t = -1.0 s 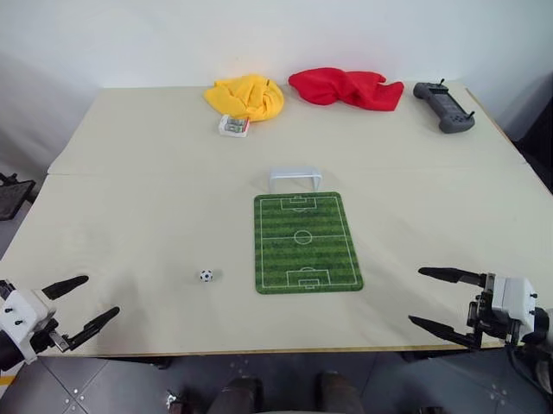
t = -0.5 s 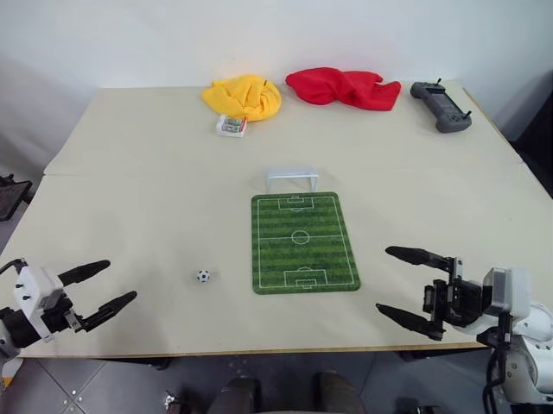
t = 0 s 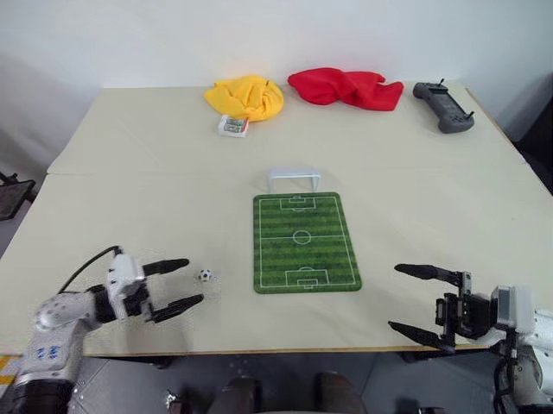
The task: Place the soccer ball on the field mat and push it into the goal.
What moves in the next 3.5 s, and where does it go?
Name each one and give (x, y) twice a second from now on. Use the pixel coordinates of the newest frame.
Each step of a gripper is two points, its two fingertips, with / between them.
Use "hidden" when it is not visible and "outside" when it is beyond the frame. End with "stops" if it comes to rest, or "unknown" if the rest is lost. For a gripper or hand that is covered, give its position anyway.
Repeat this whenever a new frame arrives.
small soccer ball: (205, 276) (234, 276) (270, 276) (290, 275) (311, 275) (323, 272) stops
left gripper: (189, 261)/(204, 297) (234, 262)/(244, 289) (278, 267)/(282, 283) (299, 267)/(303, 282) (320, 267)/(324, 282) (331, 260)/(335, 280) (325, 246)/(334, 276) (332, 289)/(336, 301)
right gripper: (394, 267)/(388, 323) (405, 269)/(397, 323) (417, 270)/(408, 323) (415, 273)/(405, 326) (413, 275)/(402, 329) (413, 281)/(402, 335) (418, 291)/(408, 345) (438, 294)/(427, 347)

